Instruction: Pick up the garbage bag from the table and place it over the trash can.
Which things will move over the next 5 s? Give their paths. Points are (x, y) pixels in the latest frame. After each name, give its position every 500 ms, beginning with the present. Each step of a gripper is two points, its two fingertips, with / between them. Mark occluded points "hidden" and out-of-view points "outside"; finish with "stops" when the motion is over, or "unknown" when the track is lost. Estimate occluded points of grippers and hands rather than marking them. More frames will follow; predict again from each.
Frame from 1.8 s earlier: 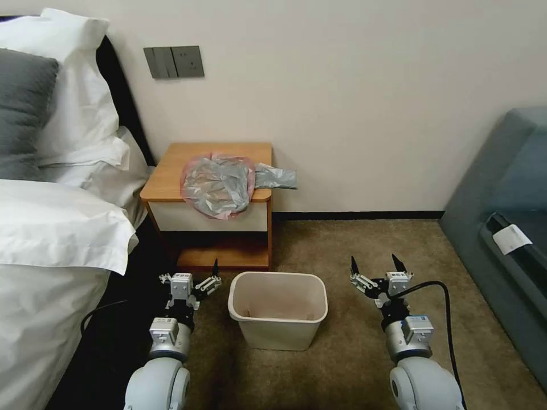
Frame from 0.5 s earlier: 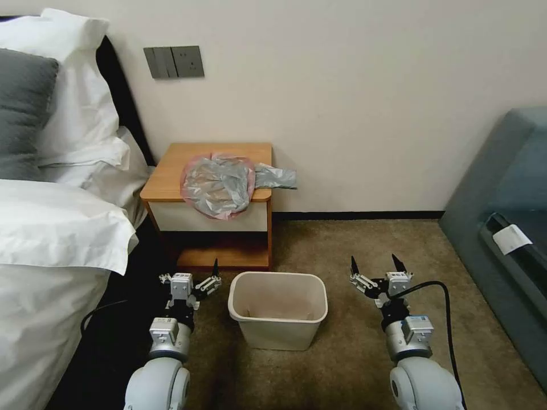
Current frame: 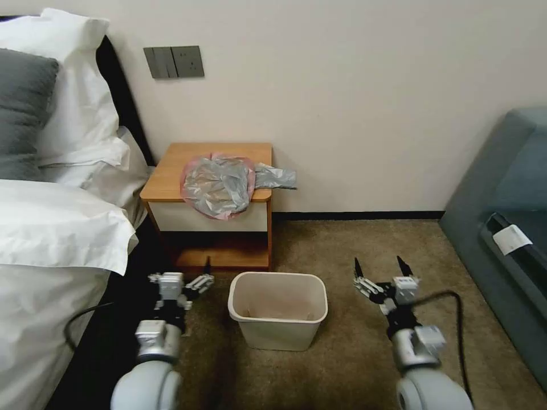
gray garbage bag with pink rim: (231, 184) (231, 184) (231, 184) (231, 184) (231, 184) (231, 184) (231, 184) (231, 184) (230, 184) (229, 187) (228, 208)
robot's left gripper: (170, 256)/(210, 257) (101, 238)/(158, 236) (120, 252)/(170, 251) (112, 250)/(165, 249) (108, 250)/(161, 249) (102, 251)/(157, 249) (99, 250)/(154, 248) (98, 250)/(153, 247) (99, 249)/(154, 247) stops
robot's right gripper: (397, 258)/(356, 260) (421, 266)/(373, 267) (410, 263)/(369, 259) (381, 241)/(353, 232) (337, 225)/(324, 207) (309, 211)/(303, 187) (293, 199)/(287, 175) (286, 189)/(280, 168) (283, 181)/(281, 173) (283, 178)/(283, 178) (286, 201)/(286, 201)

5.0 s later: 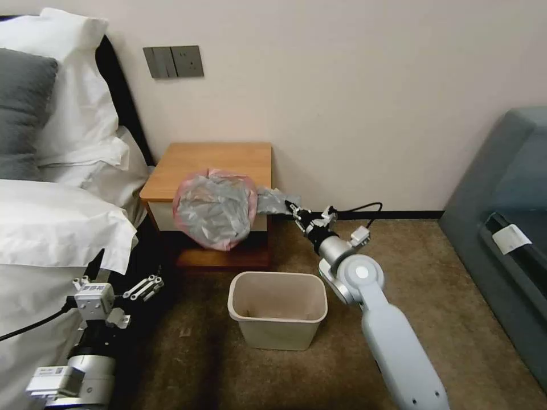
gray garbage bag with pink rim: (228, 208) (237, 252) (245, 294) (248, 304) (248, 306) (246, 304) (248, 302) (249, 302) (250, 302) (248, 301) (245, 298)
robot's left gripper: (103, 250)/(158, 250) (109, 251)/(162, 251) (111, 251)/(164, 252) (114, 255)/(166, 255) (114, 257)/(165, 257) (114, 258)/(165, 258) (112, 259)/(164, 258) (114, 261)/(165, 260) (113, 262)/(165, 261) (115, 260)/(166, 260) (128, 259)/(176, 260)
robot's right gripper: (286, 201)/(286, 201) (287, 220)/(287, 220) (290, 259)/(290, 259) (302, 276)/(302, 276) (306, 288)/(306, 288) (303, 287)/(303, 287) (307, 289)/(299, 282) (313, 294)/(296, 273) (320, 289)/(302, 266) (328, 289)/(308, 265) (341, 283)/(321, 258)

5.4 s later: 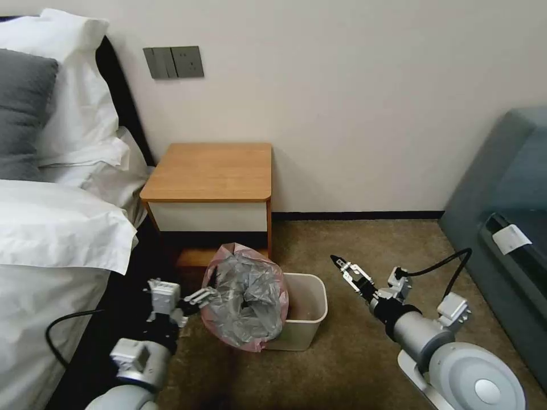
gray garbage bag with pink rim: (245, 297) (245, 297) (245, 297) (248, 298) (251, 298) (253, 298) (254, 298) stops
robot's left gripper: (172, 260)/(214, 266) (207, 268)/(244, 274) (209, 275)/(245, 276) (213, 282)/(248, 283) (215, 287)/(250, 287) (215, 289)/(250, 289) (217, 290)/(250, 290) (219, 291)/(248, 290) (223, 293)/(250, 293) (230, 294)/(246, 294) (235, 294)/(238, 294)
robot's right gripper: (352, 283)/(332, 258) (363, 285)/(343, 260) (364, 288)/(345, 262) (364, 285)/(346, 259) (366, 286)/(347, 260) (366, 286)/(347, 260) (366, 288)/(347, 262) (366, 289)/(347, 263) (368, 291)/(349, 266) stops

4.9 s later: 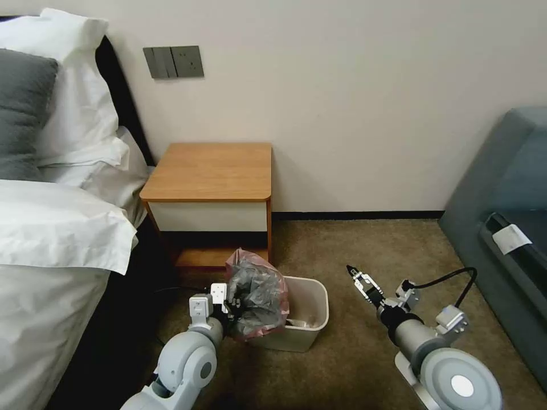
gray garbage bag with pink rim: (257, 295) (252, 287) (246, 278) (243, 272) (239, 270) (239, 269) (239, 269) (239, 269) (244, 270) (249, 271) (252, 269)
beige trash can: (279, 312) (274, 302) (269, 290) (266, 282) (264, 278) (265, 277) (265, 277) (262, 276) (257, 272) (251, 268) (248, 266)
robot's left gripper: (234, 294)/(240, 293) (231, 287)/(234, 287) (221, 269)/(224, 269) (220, 261)/(223, 261) (217, 257)/(220, 258) (218, 256)/(221, 256) (218, 256)/(221, 256) (216, 256)/(219, 256) (213, 256)/(217, 256) (205, 254)/(208, 253) (202, 253)/(205, 253)
robot's right gripper: (368, 293)/(349, 268) (365, 287)/(345, 263) (335, 262)/(310, 249) (285, 270)/(255, 274) (282, 269)/(251, 272) (272, 265)/(242, 268) (259, 265)/(243, 267) (249, 268)/(249, 268) (260, 264)/(260, 264) (288, 254)/(288, 254) (306, 247)/(306, 247)

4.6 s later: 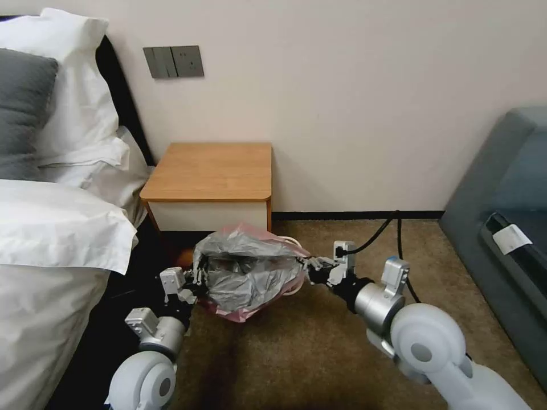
robot's left gripper: (204, 254)/(207, 253) (200, 253)/(203, 252) (200, 252)/(203, 252) (200, 252)/(203, 252) (200, 251)/(203, 250) (197, 241)/(200, 241) (194, 240)/(197, 240) (194, 240)/(197, 240) (196, 240)/(199, 241) (197, 241)/(200, 241) (202, 243)/(205, 244)
robot's right gripper: (292, 251)/(292, 251) (309, 248)/(309, 248) (316, 247)/(316, 247) (314, 247)/(302, 249) (330, 237)/(302, 249) (329, 242)/(309, 251) (315, 250)/(294, 269) (306, 256)/(286, 276) (295, 258)/(285, 267) (292, 260)/(292, 260) (307, 227)/(307, 227)

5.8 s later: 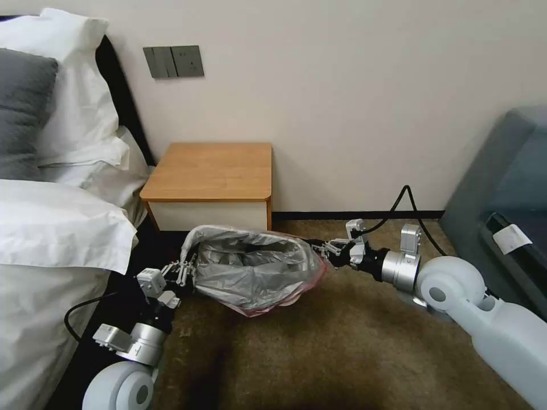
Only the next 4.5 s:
gray garbage bag with pink rim: (253, 268) (244, 260) (239, 256) (236, 252) stops
beige trash can: (245, 261) (236, 254) (232, 249) (230, 246) (227, 243) (227, 243) (228, 243) (231, 244) stops
robot's left gripper: (194, 240)/(197, 240) (186, 239)/(189, 238) (180, 236)/(183, 235) (176, 233)/(179, 233) (177, 232)/(179, 231) (177, 232)/(179, 231) (177, 230)/(180, 229) (178, 229)/(181, 229) (186, 235)/(189, 234) (184, 233)/(187, 233)
robot's right gripper: (304, 241)/(304, 241) (307, 237)/(303, 239) (328, 239)/(313, 239) (304, 246)/(296, 227) (295, 248)/(289, 232) (291, 243)/(289, 239) (293, 254)/(293, 254) (296, 259)/(296, 259) (296, 249)/(296, 249) (297, 256)/(294, 256)

